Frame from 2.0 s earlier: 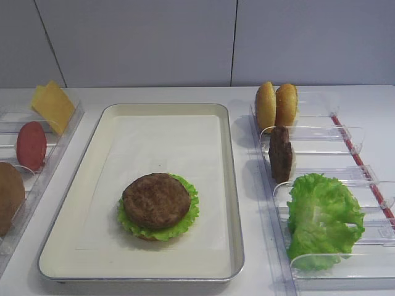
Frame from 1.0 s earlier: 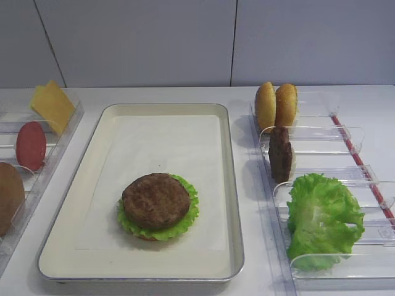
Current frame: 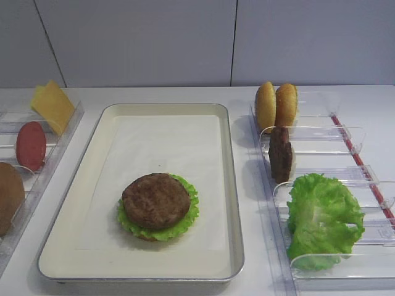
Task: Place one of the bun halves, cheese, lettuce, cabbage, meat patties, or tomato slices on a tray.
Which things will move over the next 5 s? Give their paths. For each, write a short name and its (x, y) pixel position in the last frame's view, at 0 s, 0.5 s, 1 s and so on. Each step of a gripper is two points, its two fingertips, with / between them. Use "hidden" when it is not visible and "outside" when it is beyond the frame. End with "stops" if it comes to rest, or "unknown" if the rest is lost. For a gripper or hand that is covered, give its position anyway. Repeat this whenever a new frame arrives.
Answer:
yellow cheese slice: (54, 107) (54, 107) (54, 107) (54, 107) (53, 107) (53, 108) (56, 108) (58, 107) (58, 107) (55, 103) (37, 85)
robot's left gripper: outside outside outside/(1, 63) (16, 67)/(48, 66) (44, 84)/(72, 83) (52, 92)/(78, 90) (61, 92)/(83, 90) (62, 93)/(72, 93) (64, 94)/(65, 94) (64, 94)/(65, 94) (46, 54)/(48, 54)

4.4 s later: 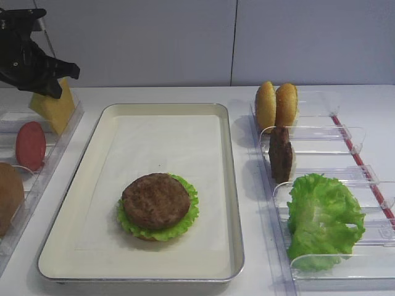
yellow cheese slice: (58, 107) (41, 89) (23, 70) (14, 71) (20, 81) (50, 102) (80, 122) (121, 162) (150, 179) (158, 183) (160, 188)
robot's left gripper: (64, 94)/(65, 94) (50, 60)/(52, 59) (22, 45)/(24, 45) outside outside (1, 47)/(1, 44) (50, 100)/(50, 98) (120, 147)/(120, 145) (138, 164)/(139, 162) (165, 163)/(166, 162) (157, 173)/(158, 172)

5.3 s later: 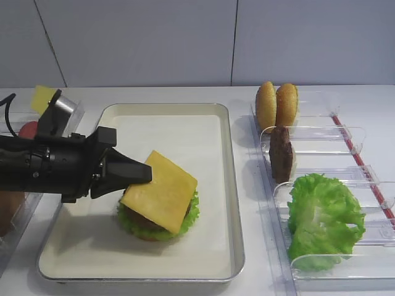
robot's left gripper: (153, 177)/(154, 176) (149, 183)/(150, 182) (141, 183)/(149, 174) (141, 178)/(155, 167) (131, 166)/(148, 162) (72, 131)/(94, 135) outside outside outside outside outside

